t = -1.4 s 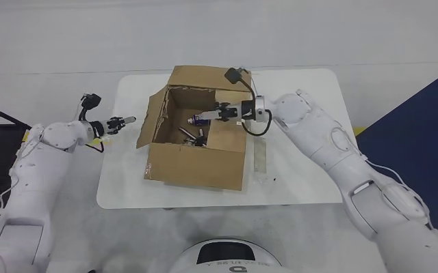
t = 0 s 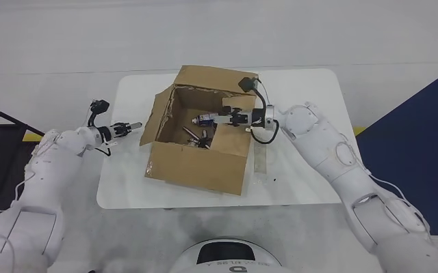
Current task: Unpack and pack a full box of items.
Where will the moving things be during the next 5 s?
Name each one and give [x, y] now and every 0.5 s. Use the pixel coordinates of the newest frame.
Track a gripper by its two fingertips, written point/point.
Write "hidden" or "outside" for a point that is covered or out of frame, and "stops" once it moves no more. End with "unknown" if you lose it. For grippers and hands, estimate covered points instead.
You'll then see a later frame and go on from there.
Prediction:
brown cardboard box: [202, 130] [207, 130] [212, 130] [217, 130] stops
robot's left gripper: [121, 129]/[141, 124] [140, 127]/[148, 118] [143, 118]/[118, 96] [146, 109]/[113, 86] [173, 106]/[153, 82] [192, 114]/[185, 90] [197, 110]/[191, 87] [177, 104]/[166, 84] [164, 103]/[148, 85] [167, 114]/[162, 102] [156, 122]/[141, 108]
robot's right gripper: [213, 120]/[225, 114] [224, 128]/[224, 112] [224, 128]/[224, 112] [224, 128]/[224, 112] [226, 124]/[228, 109] [254, 116]/[254, 100] [293, 62]/[295, 73] [275, 59]/[275, 77] [284, 58]/[273, 76] [259, 62]/[262, 81] [268, 62]/[257, 80]

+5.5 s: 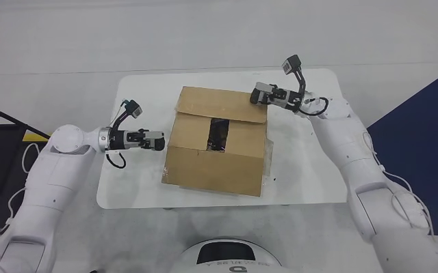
robot's left gripper: [165, 142]/[162, 134] [165, 144]/[162, 136] [165, 144]/[162, 136] [165, 152]/[165, 146] [167, 173]/[163, 163] [175, 169]/[158, 159] [179, 141]/[162, 125] [186, 129]/[173, 106] [188, 126]/[175, 102] [190, 118]/[177, 95] [187, 112]/[172, 93]
robot's right gripper: [256, 84]/[250, 94] [257, 84]/[250, 94] [257, 84]/[250, 94] [257, 84]/[250, 94] [257, 84]/[250, 94] [257, 84]/[250, 94] [257, 84]/[250, 94] [257, 82]/[252, 92] [274, 104]/[267, 109] [293, 108]/[280, 114] [264, 104]/[260, 115]

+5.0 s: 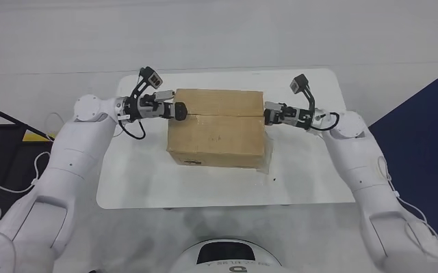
brown cardboard box: [217, 128] [198, 128] stops
clear packing tape strip: [266, 154] [255, 147] [251, 141] [250, 140] [250, 140] [250, 139] [253, 130] [258, 112] [256, 106] [244, 111] [223, 118]
robot's left gripper: [187, 112]/[172, 93] [173, 118]/[154, 102] [173, 114]/[162, 95] stops
robot's right gripper: [264, 104]/[260, 115] [241, 100]/[241, 111] [257, 101]/[253, 108] [257, 101]/[253, 108] [268, 94]/[277, 94] [250, 127]/[274, 114] [237, 131]/[262, 116] [252, 112]/[281, 106] [244, 107]/[282, 105] [219, 111]/[264, 107] [175, 113]/[219, 100]

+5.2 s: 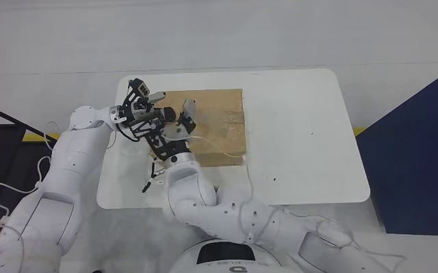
clear packing tape strip: [213, 121] [207, 121] [211, 121] [215, 121] [217, 121] [215, 120] [211, 119] [207, 118] [198, 116] [192, 115] [192, 115]
robot's left gripper: [176, 115]/[163, 92] [176, 115]/[163, 92] [176, 115]/[163, 92] [176, 115]/[163, 92] [176, 115]/[163, 92] [177, 115]/[165, 92] [171, 109]/[156, 87] [142, 108]/[118, 84] [150, 110]/[128, 86] [147, 107]/[121, 81] [145, 115]/[132, 87]
robot's right gripper: [145, 121]/[191, 101] [113, 116]/[169, 92] [135, 109]/[186, 97] [178, 101]/[209, 105] [228, 86]/[241, 109] [218, 89]/[233, 113] [195, 92]/[216, 113] [172, 97]/[196, 117] [133, 100]/[161, 117] [163, 85]/[177, 102] [190, 87]/[199, 104]

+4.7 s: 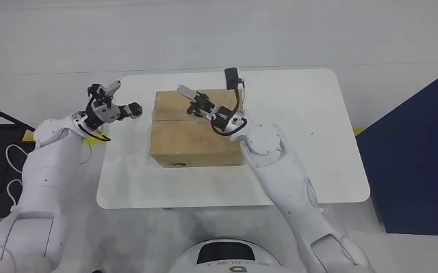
robot's left gripper: [142, 109]/[117, 81] [150, 115]/[142, 93] [150, 107]/[150, 107] [151, 105]/[151, 104] [151, 103]/[151, 103] [148, 96]/[148, 96] [150, 94]/[150, 94] [144, 101]/[144, 101] [141, 106]/[141, 106] [143, 108]/[143, 108] [145, 109]/[145, 109]
robot's right gripper: [178, 87]/[189, 103] [196, 86]/[203, 103] [198, 85]/[205, 103] [198, 85]/[205, 103] [198, 85]/[205, 103] [208, 83]/[208, 101] [250, 78]/[239, 97] [255, 77]/[243, 96] [248, 79]/[239, 99] [243, 87]/[238, 106] [232, 93]/[233, 111]

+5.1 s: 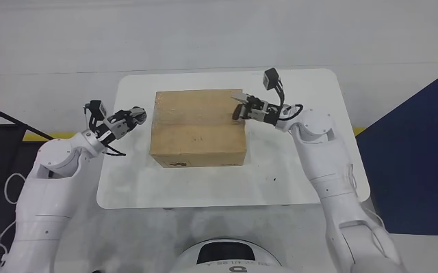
robot's left gripper: [145, 109]/[145, 109] [143, 110]/[143, 109] [145, 111]/[145, 111] [146, 114]/[146, 113] [148, 112]/[148, 112] [140, 121]/[137, 105] [134, 130]/[126, 105] [140, 127]/[129, 103] [140, 127]/[129, 103] [140, 127]/[129, 103] [144, 128]/[135, 104]
robot's right gripper: [230, 92]/[232, 111] [229, 89]/[231, 107] [234, 91]/[233, 109] [234, 93]/[234, 110] [220, 97]/[229, 115] [211, 99]/[224, 116] [190, 101]/[210, 117] [180, 103]/[202, 119] [178, 98]/[201, 117] [159, 99]/[186, 116] [153, 96]/[180, 114]

